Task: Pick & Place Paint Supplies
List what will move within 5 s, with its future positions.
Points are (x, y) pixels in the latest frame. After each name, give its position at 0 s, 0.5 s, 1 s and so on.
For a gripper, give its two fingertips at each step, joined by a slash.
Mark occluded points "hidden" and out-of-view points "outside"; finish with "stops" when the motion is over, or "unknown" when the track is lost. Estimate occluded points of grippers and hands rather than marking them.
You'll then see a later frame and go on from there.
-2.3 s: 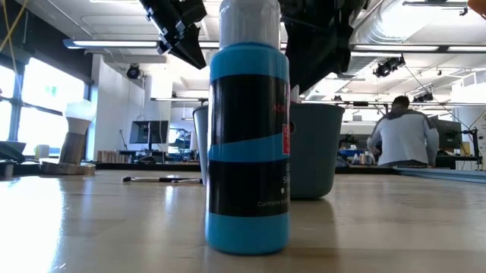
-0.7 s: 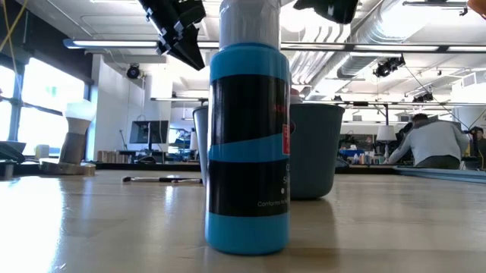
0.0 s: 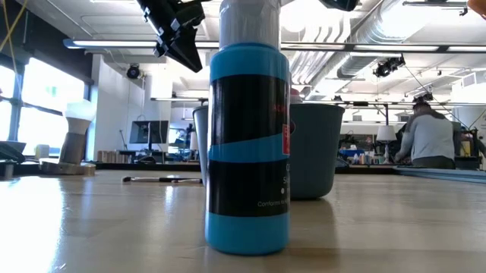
robot's left gripper: (198, 71)/(201, 69) (199, 70)/(202, 68) (199, 70)/(202, 68) (199, 70)/(202, 68) (199, 70)/(202, 68) (210, 61)/(213, 59) (219, 50)/(222, 48) (218, 51)/(221, 49) (212, 54)/(215, 53) (208, 58)/(211, 58) (208, 58)/(211, 58)
robot's right gripper: outside outside outside outside outside/(276, 8) (278, 30)/(288, 37) (287, 46)/(295, 48) (304, 69)/(307, 72) (296, 82)/(298, 85) (283, 118)/(283, 118) (278, 144)/(278, 144)

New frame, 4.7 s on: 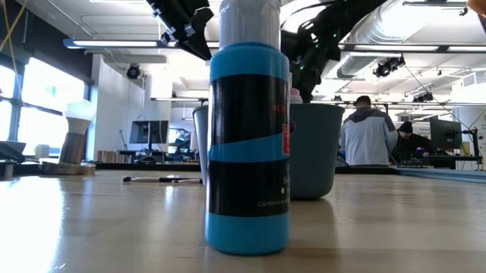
robot's right gripper: (276, 128)/(276, 128) (281, 153)/(281, 153) (285, 161)/(285, 161) (286, 172)/(286, 172) (309, 178)/(309, 178) (325, 175)/(325, 176) (333, 150)/(333, 150) (346, 151)/(346, 151) (348, 148)/(343, 150) (350, 153)/(341, 154) (350, 163)/(342, 163)

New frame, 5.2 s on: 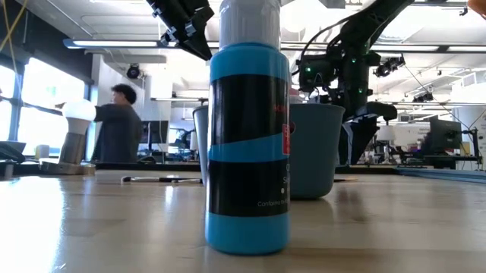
thin paintbrush: (323, 180) (323, 180) (323, 180) (324, 180) (327, 180) (327, 177) (327, 160) (324, 142) (311, 105) (279, 42) (272, 13)
robot's left gripper: (208, 58)/(211, 58) (208, 58)/(211, 58) (208, 58)/(211, 58) (208, 58)/(212, 58) (209, 58)/(212, 58) (209, 58)/(212, 58) (209, 58)/(212, 58) (210, 57)/(213, 56) (216, 52)/(218, 47) (232, 33)/(233, 26) (241, 5)/outside
robot's right gripper: (350, 163)/(342, 163) (355, 169)/(347, 168) (359, 178)/(349, 176) (359, 180)/(353, 179) (358, 180)/(358, 180) (357, 178)/(357, 178) (355, 158)/(355, 158) (356, 142)/(356, 142) (347, 111)/(347, 111) (309, 48)/(309, 48) (297, 21)/(297, 21)

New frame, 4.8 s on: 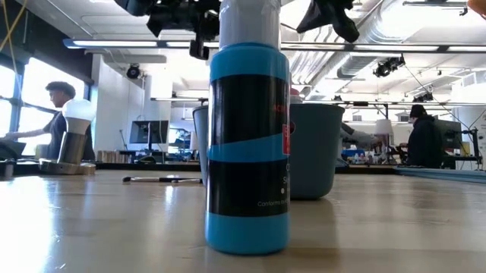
thin paintbrush: (272, 20) (273, 4) hidden hidden hidden hidden hidden hidden hidden hidden hidden
robot's left gripper: (237, 19)/(238, 11) outside outside outside outside outside outside outside outside outside outside
robot's right gripper: (300, 30)/(300, 30) (294, 12)/(294, 12) (294, 5)/(294, 5) (294, 5)/(294, 5) (293, 5)/(293, 5) (292, 9)/(292, 8) (293, 10)/(293, 10) (293, 9)/(293, 9) outside outside outside

